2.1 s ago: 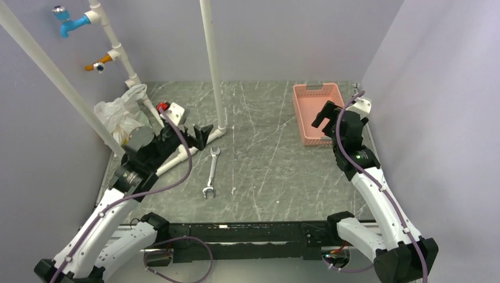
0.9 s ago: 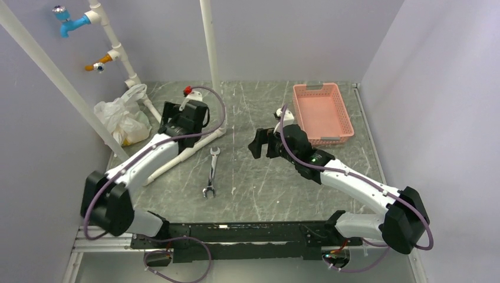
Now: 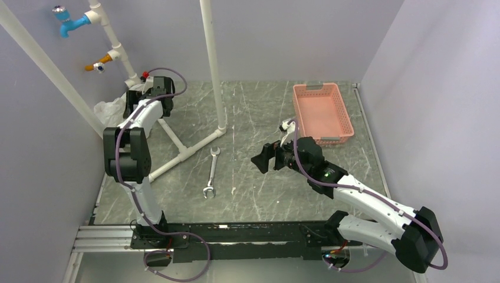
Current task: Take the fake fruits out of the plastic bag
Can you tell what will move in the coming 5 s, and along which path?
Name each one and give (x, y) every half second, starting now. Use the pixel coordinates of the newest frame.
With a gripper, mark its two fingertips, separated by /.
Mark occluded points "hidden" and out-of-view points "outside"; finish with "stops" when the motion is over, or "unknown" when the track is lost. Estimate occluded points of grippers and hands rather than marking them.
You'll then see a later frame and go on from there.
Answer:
white plastic bag with lemon print: (123, 118) (123, 118) (128, 118) (154, 119) (188, 129) (215, 143) (242, 157) (249, 160) (244, 162) (239, 164) (237, 166)
robot's left gripper: (124, 117)/(145, 117) (121, 125)/(138, 123) (136, 126)/(136, 126) (156, 113)/(156, 113) (179, 127)/(179, 127) (224, 137)/(224, 137) (236, 145)/(244, 152) (223, 133)/(233, 142) (216, 132)/(230, 141) (216, 134)/(230, 139) (233, 145)/(237, 148)
robot's right gripper: (252, 158)/(269, 149) (250, 159)/(268, 150) (250, 159)/(268, 151) (251, 157)/(270, 149) (255, 156)/(275, 149) (253, 150)/(274, 146) (255, 146)/(276, 143) (251, 151)/(268, 146) (245, 155)/(251, 153) (240, 156)/(240, 156) (238, 160)/(239, 159)

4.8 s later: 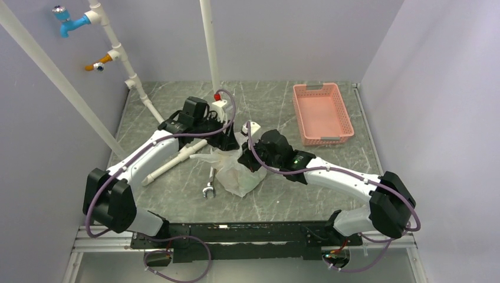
robot's left gripper: (228, 141)/(238, 147) (235, 147)/(235, 147) (235, 144)/(235, 144) (222, 137)/(222, 137) (223, 138)/(223, 138) (225, 139)/(225, 139) (222, 137)/(222, 137) (216, 135)/(216, 135) (210, 132)/(222, 136) (221, 135)/(228, 154) (248, 139)/(248, 157)
robot's right gripper: (238, 160)/(238, 160) (239, 160)/(249, 155) (242, 160)/(243, 160) (265, 167)/(265, 167) (247, 155)/(260, 146) (239, 162)/(249, 155) (240, 156)/(241, 155) (256, 159)/(256, 159) (262, 161)/(262, 161) (256, 167)/(257, 167) (258, 164)/(258, 164)

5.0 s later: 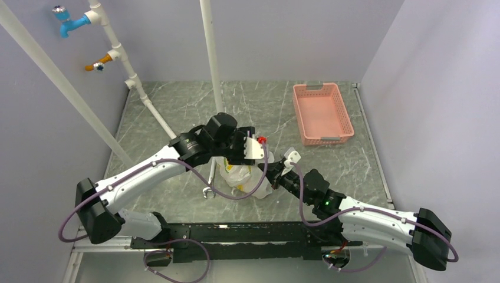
white plastic bag with lemon print: (246, 167) (245, 167) (245, 168) (245, 169) (239, 167) (232, 164) (234, 165) (235, 166) (235, 166) (241, 167) (241, 172)
robot's left gripper: (249, 138)/(249, 156) (258, 134)/(257, 152) (260, 143)/(260, 155) (257, 145)/(257, 145) (224, 129)/(224, 129) (209, 131)/(209, 131) (211, 136)/(211, 136) (213, 137)/(213, 137) (214, 138)/(214, 138) (209, 138)/(210, 138) (198, 134)/(214, 145)
robot's right gripper: (258, 164)/(258, 164) (258, 165)/(258, 164) (258, 165)/(258, 164) (258, 165)/(258, 165) (262, 161)/(262, 161) (261, 166)/(261, 166) (252, 129)/(278, 126) (243, 137)/(260, 133) (255, 134)/(255, 134) (271, 139)/(271, 139) (258, 146)/(258, 146)

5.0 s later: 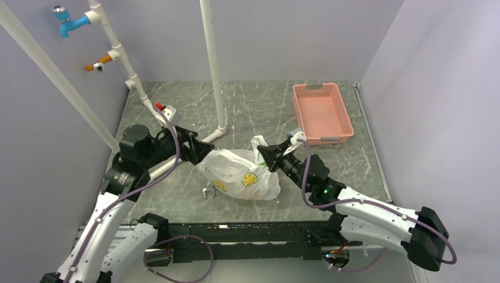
white plastic bag with lemon print: (241, 172) (241, 171) (242, 170) (243, 160) (243, 150) (244, 146) (244, 146) stops
robot's left gripper: (198, 134)/(214, 145) (234, 142)/(239, 167) (234, 143)/(234, 143) (208, 87)/(208, 87) (212, 98)/(212, 98) (216, 117)/(216, 117) (214, 116)/(214, 116) (215, 117)/(215, 117) (215, 116)/(215, 116) (207, 118)/(215, 120) (191, 143)/(205, 139)
robot's right gripper: (258, 146)/(258, 146) (258, 147)/(258, 147) (266, 141)/(267, 141) (295, 106)/(295, 106) (291, 109)/(291, 109) (282, 137)/(299, 136) (271, 113)/(294, 104) (239, 141)/(248, 127) (235, 137)/(240, 129) (234, 135)/(234, 135) (233, 130)/(233, 130)

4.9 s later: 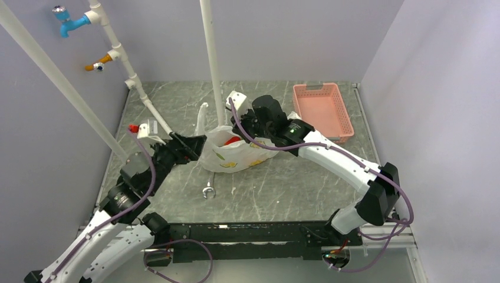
robot's left gripper: (189, 138)/(205, 135) (227, 174)/(235, 164) (220, 166)/(229, 149) (214, 161)/(218, 150) (210, 173)/(210, 173) (210, 180)/(217, 175) (214, 161)/(230, 168) (226, 147)/(244, 168) (222, 150)/(238, 171) (221, 153)/(221, 153) (219, 156)/(219, 156)
robot's right gripper: (233, 130)/(233, 130) (233, 130)/(233, 130) (236, 129)/(236, 129) (238, 129)/(238, 129) (245, 116)/(245, 116) (239, 105)/(239, 105) (229, 118)/(229, 118) (231, 116)/(232, 116) (231, 115)/(231, 115) (238, 123)/(259, 113) (272, 124)/(298, 128)

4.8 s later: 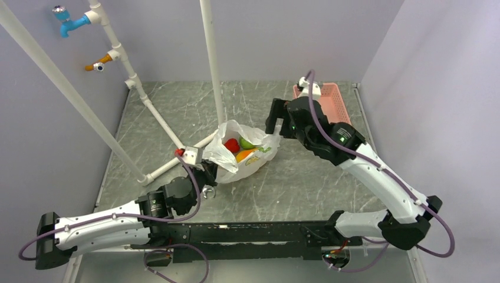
white plastic bag with lemon print: (240, 152) (238, 156) (237, 159) (240, 155) (243, 157) (247, 159) (245, 160) (249, 163) (254, 166) (255, 166) (257, 174)
green fake fruit: (248, 143) (245, 146) hidden hidden hidden (256, 149) hidden hidden hidden hidden hidden
orange fake mango: (247, 156) (247, 158) (246, 158) (248, 157) (253, 162) (255, 164) (254, 165) (255, 166) (255, 167) hidden hidden
robot's right gripper: (267, 121)/(293, 124) (260, 147)/(284, 153) (271, 165)/(272, 165) (277, 152)/(277, 152) (289, 140)/(303, 140) (251, 138)/(264, 128) (246, 159)/(247, 158) (258, 176)/(278, 163) (265, 181)/(286, 176) (239, 172)/(257, 162) (246, 193)/(248, 192)

